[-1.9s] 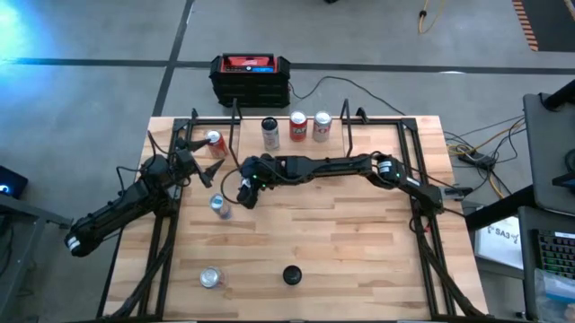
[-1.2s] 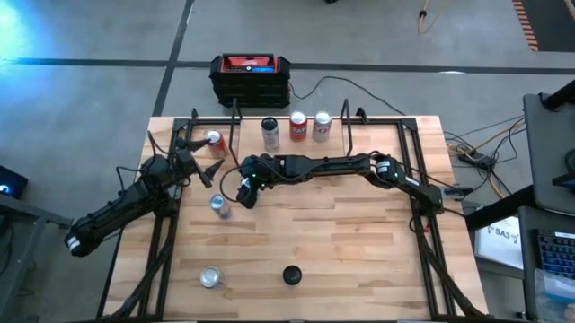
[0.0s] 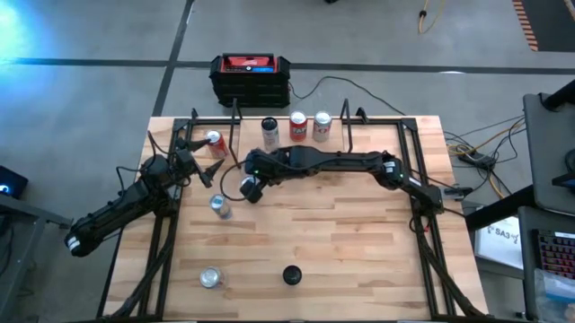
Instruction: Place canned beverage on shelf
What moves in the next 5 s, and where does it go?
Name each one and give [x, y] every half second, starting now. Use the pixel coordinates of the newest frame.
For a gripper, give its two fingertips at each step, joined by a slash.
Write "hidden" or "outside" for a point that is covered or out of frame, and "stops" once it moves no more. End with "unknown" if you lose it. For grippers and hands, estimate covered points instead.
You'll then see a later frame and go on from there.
robot's right gripper: [247, 185]/[262, 168] [268, 136]/[291, 136] [270, 134]/[291, 128] [264, 130]/[284, 116] [260, 131]/[281, 121] [256, 129]/[277, 120] [257, 129]/[277, 122] [261, 127]/[274, 123] [266, 120]/[279, 116] [266, 115]/[279, 112] [267, 112]/[280, 108]

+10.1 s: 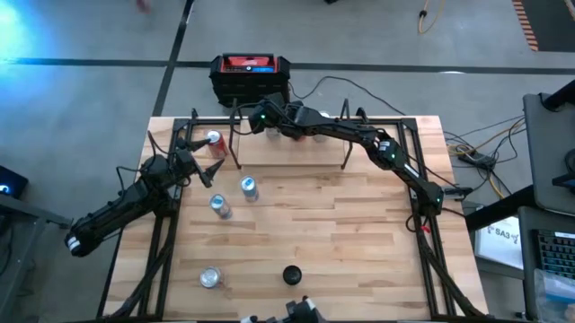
robot's right gripper: [260, 112]/[280, 106] [262, 118]/[283, 112] [284, 162]/[306, 155] [291, 213]/[313, 203] [309, 269]/[331, 254] [319, 275]/[341, 262] [304, 257]/[325, 242] [277, 240]/[297, 222] [261, 226]/[277, 208] [251, 201]/[265, 182] [252, 199]/[259, 176]

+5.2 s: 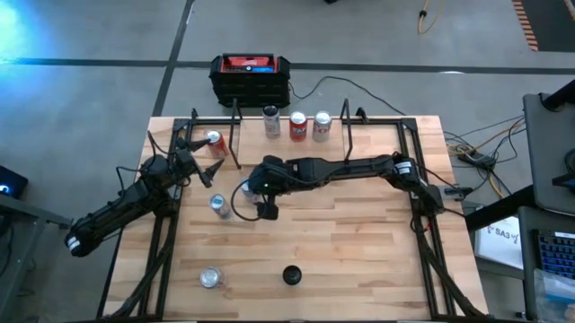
robot's right gripper: [253, 203]/[256, 179] [246, 194]/[244, 170] [246, 189]/[245, 167] [246, 192]/[245, 170] [243, 193]/[243, 172] [239, 186]/[244, 167] [240, 185]/[243, 172] [239, 179]/[246, 168] stops

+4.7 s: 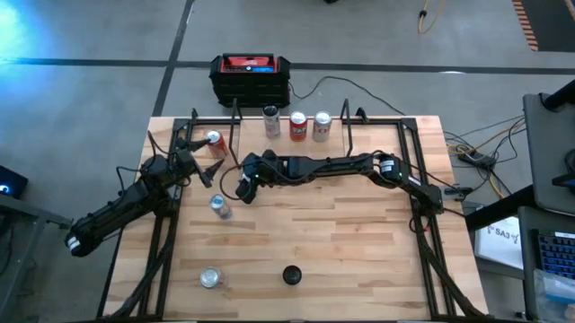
robot's right gripper: [238, 179]/[247, 168] [238, 179]/[247, 167] [238, 180]/[247, 169] [237, 181]/[246, 169] [237, 180]/[246, 168] [244, 175]/[255, 165] [259, 167]/[272, 159] [261, 167]/[274, 160] [254, 171]/[266, 163] [254, 174]/[264, 166] [257, 171]/[261, 168]

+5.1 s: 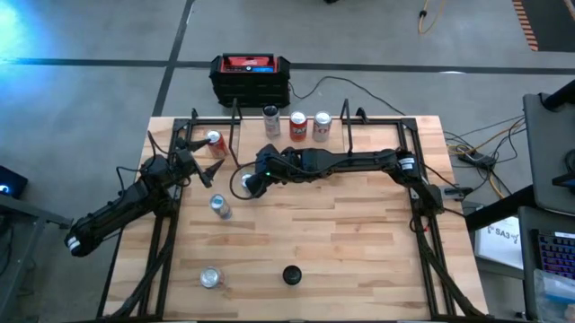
robot's right gripper: [257, 171]/[262, 168] [253, 174]/[266, 165] [249, 183]/[267, 171] [248, 208]/[265, 192] [248, 200]/[266, 186] [241, 192]/[260, 180] [240, 184]/[261, 174] [241, 178]/[262, 169] [241, 175]/[262, 166] [243, 173]/[260, 166] [244, 176]/[255, 170]

